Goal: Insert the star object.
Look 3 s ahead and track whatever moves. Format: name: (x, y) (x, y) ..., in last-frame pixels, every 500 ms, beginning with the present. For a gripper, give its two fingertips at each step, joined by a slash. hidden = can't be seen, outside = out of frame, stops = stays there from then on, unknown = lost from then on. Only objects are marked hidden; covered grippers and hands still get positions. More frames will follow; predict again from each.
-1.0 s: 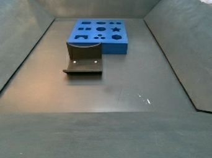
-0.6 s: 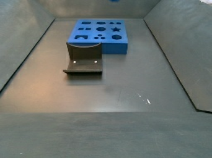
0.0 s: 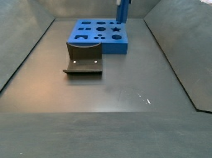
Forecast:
blue star-shaped peg: (123, 9) (118, 17) (118, 17) (119, 20) (119, 23) (120, 26) (121, 28)
blue board with shaped holes: (99, 35) (99, 35) (99, 35) (100, 35) (102, 34) (104, 34) (104, 33)
robot gripper: (118, 5)/(130, 3) (113, 14)/(125, 13) (114, 15)/(125, 14) (114, 18)/(125, 16) (115, 21)/(125, 19) (115, 23)/(126, 22) (116, 25)/(127, 24)

